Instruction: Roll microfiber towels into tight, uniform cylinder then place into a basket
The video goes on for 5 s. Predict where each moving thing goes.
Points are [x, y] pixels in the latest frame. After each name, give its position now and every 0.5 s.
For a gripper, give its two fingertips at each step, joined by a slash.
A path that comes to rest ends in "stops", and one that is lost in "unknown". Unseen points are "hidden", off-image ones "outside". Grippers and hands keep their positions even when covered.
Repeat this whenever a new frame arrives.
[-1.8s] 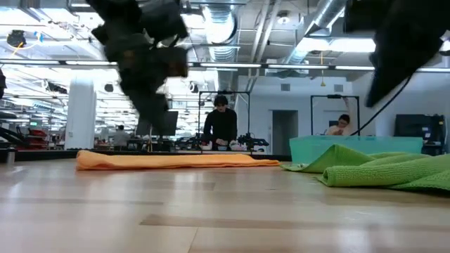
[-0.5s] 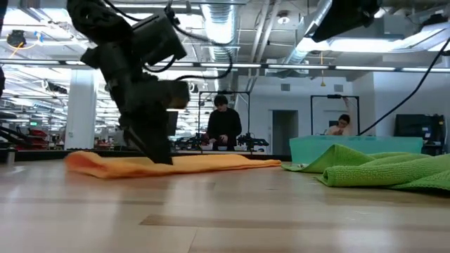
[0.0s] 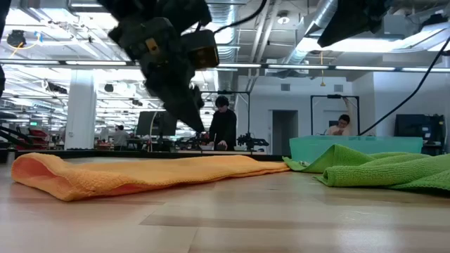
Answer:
orange microfiber towel: [144, 173] [144, 173] [174, 169] [169, 167] stops
robot's left gripper: [208, 129]/[205, 125] [212, 164]/[211, 165] [200, 165]/[203, 167] [178, 158]/[181, 161] [168, 107]/[169, 109] [134, 107]/[131, 107] [111, 102]/[103, 101] [112, 107]/[98, 103] [121, 154]/[100, 160] [128, 161]/[111, 169] [126, 182]/[112, 192]
robot's right gripper: [318, 44]/[320, 46] [318, 44]/[320, 46] [318, 44]/[319, 45] [318, 44]/[319, 45] [313, 37]/[314, 40] [280, 20]/[281, 23] [242, 40]/[244, 43] [220, 67]/[224, 73] [205, 121]/[201, 117] [204, 164]/[200, 156] [211, 183]/[210, 177]

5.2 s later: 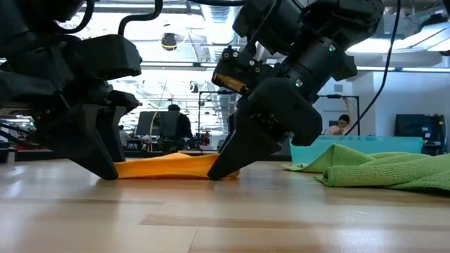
orange microfiber towel: [172, 167] [185, 157] [187, 130] [186, 107] [188, 115] [189, 129] [191, 138] [192, 147] [193, 152] [193, 154] [192, 159]
robot's left gripper: [122, 185]/[114, 191] [122, 165]/[121, 166] [121, 96]/[121, 96] [120, 37]/[120, 37] [138, 68]/[138, 68] [160, 110]/[160, 110] [164, 130]/[164, 130] [169, 130]/[169, 130] [170, 129]/[169, 131] [169, 127]/[169, 133] [164, 121]/[163, 127]
robot's right gripper: [213, 183]/[212, 180] [224, 172]/[223, 171] [234, 124]/[233, 123] [234, 51]/[234, 51] [225, 80]/[225, 80] [227, 122]/[227, 122] [221, 137]/[221, 136] [223, 142]/[223, 142] stops

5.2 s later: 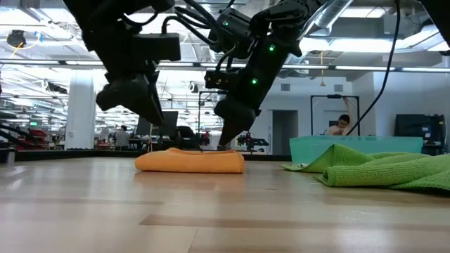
robot's left gripper: [161, 119]/[160, 125] [165, 119]/[167, 123] [168, 138]/[169, 142] [162, 154]/[163, 158] [159, 160]/[159, 163] [164, 157]/[163, 160] [171, 150]/[171, 154] [164, 169]/[164, 173] [147, 113]/[145, 116] [146, 95]/[143, 99] [151, 112]/[144, 119]
robot's right gripper: [221, 143]/[225, 138] [250, 118]/[251, 114] [232, 111]/[235, 111] [211, 145]/[211, 145] [222, 167]/[222, 167] [223, 162]/[224, 162] [222, 154]/[222, 153] [225, 167]/[225, 167] [248, 96]/[249, 96] [264, 96]/[263, 95] [237, 138]/[236, 133]

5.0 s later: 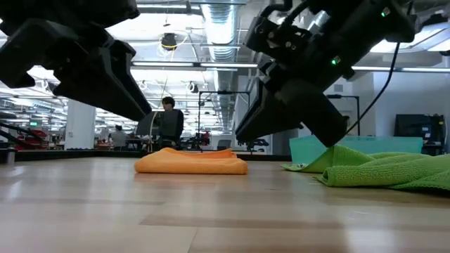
orange microfiber towel: [191, 163] [191, 163] [191, 163] [191, 163] [192, 163] [196, 161] [200, 156] [200, 156] [195, 161] [188, 162] [181, 162]
robot's left gripper: [151, 112]/[144, 119] [152, 143]/[146, 155] [157, 157]/[151, 169] [159, 159]/[154, 171] [157, 171]/[154, 184] [152, 182]/[152, 182] [149, 178]/[149, 178] [131, 152]/[131, 152] [143, 159]/[143, 159] [143, 159]/[143, 159] [114, 160]/[114, 160]
robot's right gripper: [237, 138]/[236, 133] [236, 143]/[234, 131] [235, 155]/[233, 146] [234, 160]/[232, 150] [233, 184]/[232, 172] [236, 177]/[236, 176] [246, 149]/[245, 149] [250, 134]/[250, 134] [248, 155]/[248, 155] [241, 166]/[241, 166] [237, 141]/[237, 141]

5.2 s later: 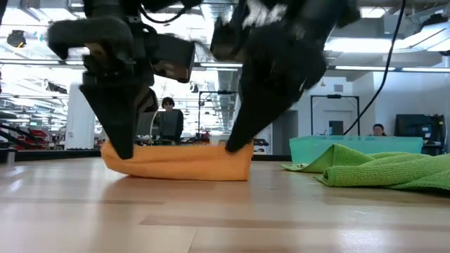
orange microfiber towel: [179, 162] [179, 165] [182, 164] [182, 163] [182, 163] [184, 163] [184, 164] [187, 166] [190, 166] stops
robot's left gripper: [115, 161]/[115, 161] [120, 162]/[120, 162] [108, 163]/[101, 164] [91, 151]/[74, 150] [135, 158]/[126, 160] [160, 147]/[157, 151] [158, 154]/[156, 158] [149, 166]/[149, 171] [150, 169]/[150, 174] stops
robot's right gripper: [231, 155]/[231, 155] [231, 174]/[231, 174] [233, 176]/[233, 176] [232, 175]/[232, 175] [234, 176]/[234, 176] [234, 176]/[234, 176] [234, 176]/[234, 176] [235, 178]/[236, 177] [243, 162]/[245, 163] [235, 124]/[234, 125] [208, 136]/[208, 136]

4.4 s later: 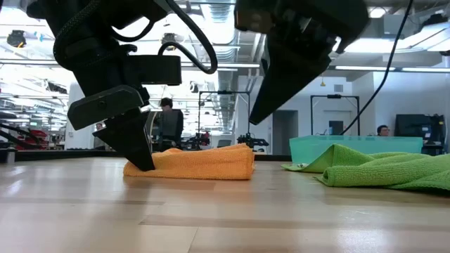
robot's left gripper: [152, 170]/[151, 174] [150, 171]/[149, 176] [150, 171]/[149, 176] [149, 172]/[147, 177] [149, 172]/[147, 177] [150, 170]/[149, 177] [145, 157]/[142, 164] [129, 107]/[119, 108] [143, 141]/[132, 156] [147, 149]/[137, 164] [152, 165]/[142, 180]
robot's right gripper: [250, 120]/[249, 122] [209, 136]/[209, 135] [213, 177]/[214, 172] [211, 154]/[214, 151] [225, 167]/[228, 163] [227, 170]/[230, 166] [227, 170]/[230, 166] [228, 170]/[231, 166] stops

